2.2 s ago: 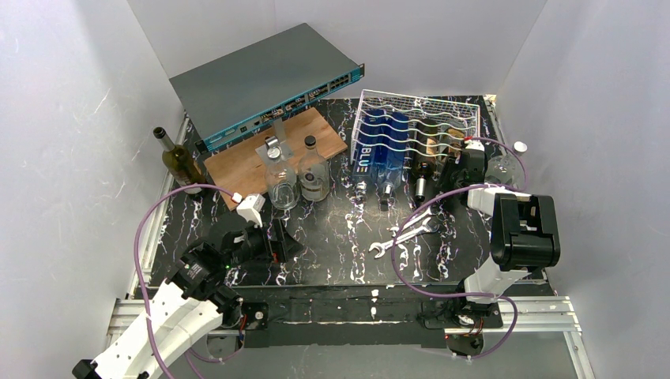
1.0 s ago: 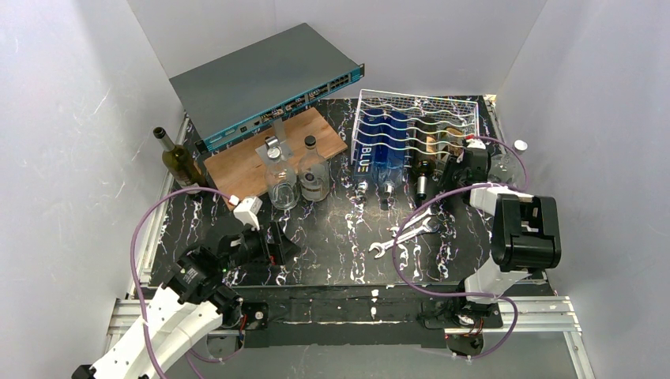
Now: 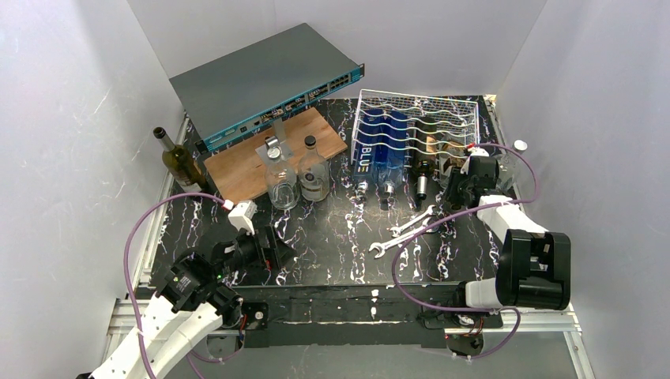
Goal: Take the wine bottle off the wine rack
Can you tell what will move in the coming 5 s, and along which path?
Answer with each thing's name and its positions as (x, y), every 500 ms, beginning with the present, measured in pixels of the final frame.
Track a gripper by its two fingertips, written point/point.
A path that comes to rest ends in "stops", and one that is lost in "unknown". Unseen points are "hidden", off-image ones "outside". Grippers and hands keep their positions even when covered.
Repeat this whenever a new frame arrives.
square clear glass bottle: (451, 164) (452, 168) (454, 171) (456, 173) (459, 176) (460, 179) (461, 182) (463, 186) (464, 190) stops
robot's right gripper: (447, 193)/(458, 196) (450, 196)/(462, 198) (455, 200)/(467, 201) (460, 201)/(472, 201) (467, 204)/(479, 203) (472, 206)/(485, 204) (478, 202)/(489, 199) (480, 204)/(492, 200) (484, 207)/(496, 202) (489, 205)/(500, 199) (474, 201)/(482, 193)

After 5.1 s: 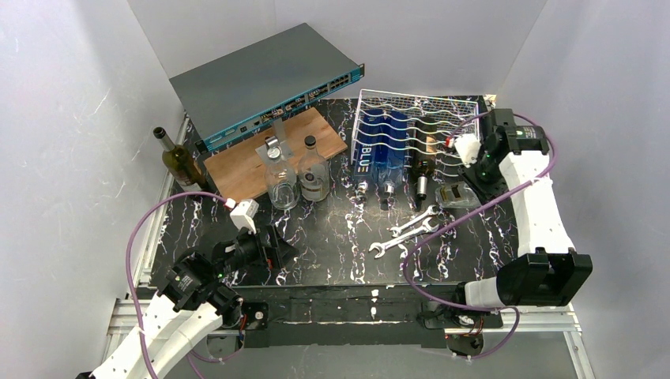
square clear glass bottle: (463, 193) (454, 196) (441, 201) (427, 208) (407, 212) (374, 219) (359, 222) (356, 223) (359, 221) (364, 219) (366, 217)
robot's left gripper: (276, 251)/(299, 252) (277, 251)/(300, 253) (277, 251)/(300, 253) (277, 252)/(301, 254) (280, 252)/(303, 254) (282, 250)/(305, 252) (282, 249)/(305, 252) (283, 248)/(306, 250) (283, 248)/(306, 250) (284, 246)/(307, 249) (298, 240)/(316, 244)
robot's right gripper: (483, 204)/(493, 196) (466, 198)/(475, 189) (459, 203)/(467, 193) (447, 209)/(455, 199) (432, 214)/(439, 204) (387, 216)/(389, 204) (378, 218)/(380, 206) (373, 216)/(375, 199) (371, 217)/(374, 192) (372, 220)/(377, 187) (388, 202)/(398, 169)

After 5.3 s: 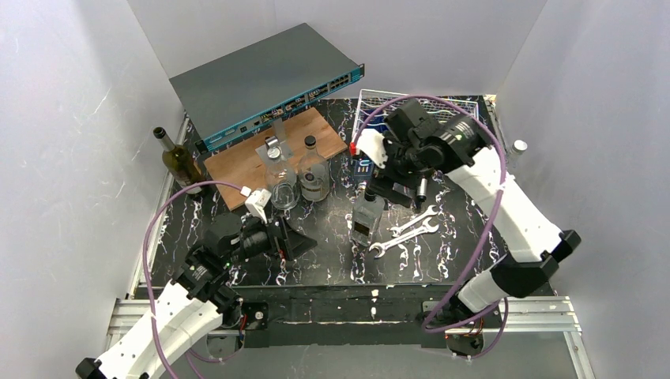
square clear glass bottle: (366, 217) (366, 217) (366, 217) (366, 217) (366, 217) (361, 217) (316, 213) (270, 210) (250, 205) (248, 199) (249, 195)
robot's left gripper: (301, 239)/(318, 243) (315, 219)/(333, 230) (348, 206)/(372, 230) (361, 190)/(385, 206) (370, 188)/(380, 193) (362, 189)/(370, 193) (312, 180)/(321, 184) (254, 179)/(263, 180) (239, 177)/(247, 176) (234, 169)/(242, 168) (234, 166)/(242, 164)
robot's right gripper: (391, 201)/(402, 168) (413, 192)/(433, 168) (406, 188)/(425, 170) (415, 191)/(433, 178) stops

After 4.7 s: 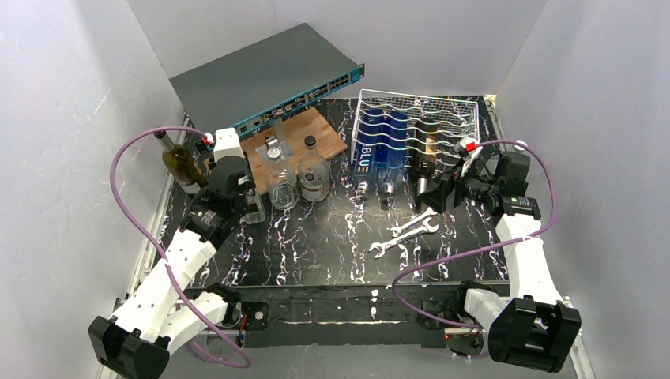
robot's left gripper: (234, 169)/(243, 167) (234, 166)/(242, 164) (235, 163)/(244, 161) (224, 164)/(251, 157) (222, 174)/(255, 168) (241, 185)/(271, 184) (262, 214)/(287, 213) (264, 220)/(287, 220) stops
robot's right gripper: (418, 194)/(434, 179) (418, 194)/(434, 179) (418, 195)/(434, 179) (418, 195)/(434, 179) (418, 196)/(434, 180) (418, 195)/(436, 181) (423, 195)/(444, 188) (412, 193)/(437, 189) (413, 184)/(438, 186) (416, 176)/(437, 180) (416, 178)/(430, 181)

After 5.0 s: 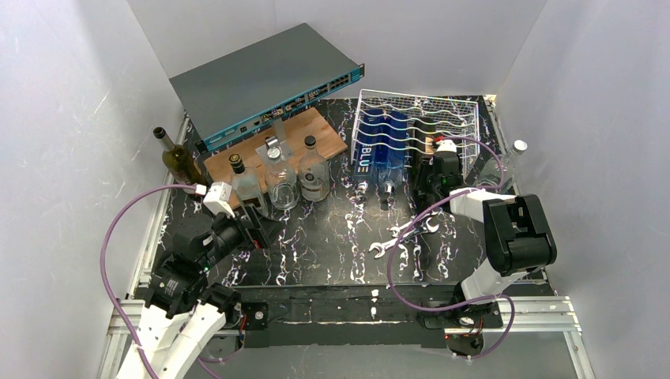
dark wine bottle with tan label: (425, 156) (426, 157) (428, 162) (429, 167) (429, 172) (429, 178) (430, 182) (432, 185) (427, 188) (412, 196) (397, 203)
robot's left gripper: (262, 225)/(286, 224) (260, 228)/(284, 227) (259, 228)/(283, 228) (259, 229)/(283, 228) (259, 229)/(283, 228) (259, 229)/(283, 228) (261, 229)/(284, 229) (263, 231)/(286, 231) (267, 232)/(289, 234) (276, 233)/(297, 237) (291, 234)/(307, 240)
robot's right gripper: (417, 179)/(428, 181) (423, 177)/(433, 179) (426, 183)/(436, 185) (428, 189)/(439, 190) (429, 194)/(439, 195) (431, 200)/(442, 201) (436, 207)/(447, 207) (441, 212)/(453, 211) (444, 212)/(455, 209) (441, 214)/(452, 209) (435, 215)/(444, 208)

